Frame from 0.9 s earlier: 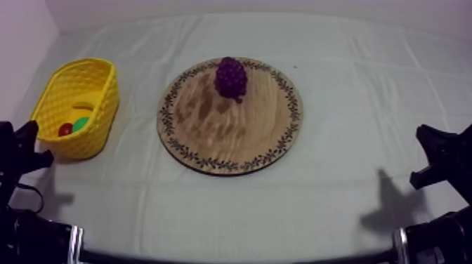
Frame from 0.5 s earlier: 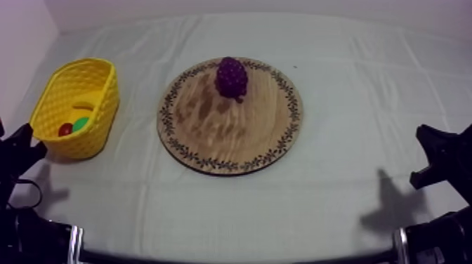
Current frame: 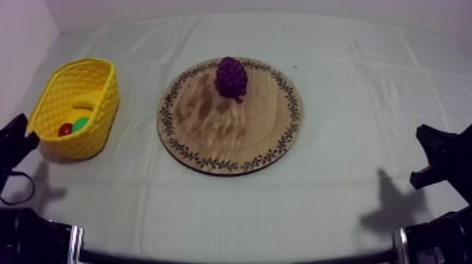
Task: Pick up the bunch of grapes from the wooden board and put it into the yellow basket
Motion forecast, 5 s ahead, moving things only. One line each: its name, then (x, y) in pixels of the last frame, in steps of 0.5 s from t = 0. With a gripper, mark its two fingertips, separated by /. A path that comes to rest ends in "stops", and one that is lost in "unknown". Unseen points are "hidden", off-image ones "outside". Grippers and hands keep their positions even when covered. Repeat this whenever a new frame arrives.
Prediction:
robot's left gripper: (27, 121)/(27, 121) (7, 82)/(7, 82) (9, 16)/(9, 16) outside outside outside (189, 10)/(215, 9) (182, 27)/(235, 23) (196, 59)/(245, 58) (206, 75)/(250, 75) (213, 81)/(252, 83)

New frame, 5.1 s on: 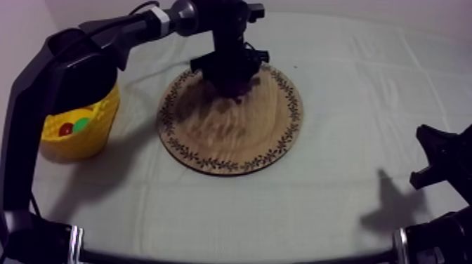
purple bunch of grapes: (231, 78) (223, 61) (155, 23) (69, 33) (56, 89) (58, 103) (74, 111) stops
robot's left gripper: (217, 82)/(250, 84) (213, 67)/(243, 68) (149, 30)/(182, 30) (64, 34)/(96, 32) (50, 89)/(80, 89) (51, 106)/(82, 104) (46, 94)/(88, 87) (58, 68)/(68, 67) (37, 61)/(38, 61) (25, 100)/(25, 100) (35, 130)/(35, 130)

